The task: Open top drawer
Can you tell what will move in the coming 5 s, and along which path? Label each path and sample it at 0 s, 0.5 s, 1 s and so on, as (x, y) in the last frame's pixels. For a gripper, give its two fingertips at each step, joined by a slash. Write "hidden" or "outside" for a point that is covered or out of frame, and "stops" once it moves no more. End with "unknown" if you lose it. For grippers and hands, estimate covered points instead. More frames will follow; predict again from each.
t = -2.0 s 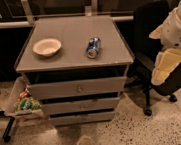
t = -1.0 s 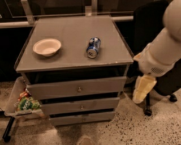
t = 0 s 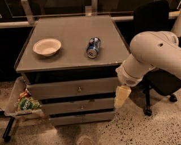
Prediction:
robot gripper with yellow fingers: (117, 107)/(116, 71) (106, 104)/(105, 71) (98, 102)/(97, 71) (95, 104)/(94, 74) (95, 105)/(94, 77) (96, 105)/(95, 79) (98, 108)/(96, 82) (101, 112)/(99, 83) (107, 118)/(105, 86) (112, 122)/(109, 88) (110, 119)/(107, 86)

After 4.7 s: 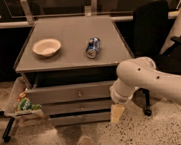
gray wooden top drawer: (77, 85) (77, 85) (77, 85) (77, 85) (77, 86) (77, 86) (77, 87) (77, 88) (77, 88) (77, 88) (77, 89)
robot gripper with yellow fingers: (114, 124)/(111, 89) (108, 116)/(106, 84) (103, 111)/(102, 81) (101, 109)/(99, 81) (100, 112)/(99, 84) (102, 113)/(100, 85) (103, 113)/(101, 86) (104, 113)/(102, 86) (104, 113)/(102, 86) (105, 113)/(103, 87) (107, 115)/(105, 88)

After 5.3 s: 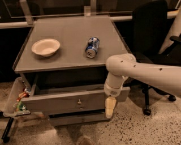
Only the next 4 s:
gray wooden top drawer: (76, 90) (77, 93) (77, 94) (77, 97) (77, 97) (77, 98) (77, 99) (77, 100) (77, 102)
robot gripper with yellow fingers: (109, 117)/(106, 89) (112, 121)/(109, 92) (118, 127)/(115, 93) (122, 133)/(119, 98) (122, 136)/(120, 100) (125, 139)/(123, 101) (126, 140)/(125, 103) (130, 141)/(129, 105) (139, 144)/(142, 111)

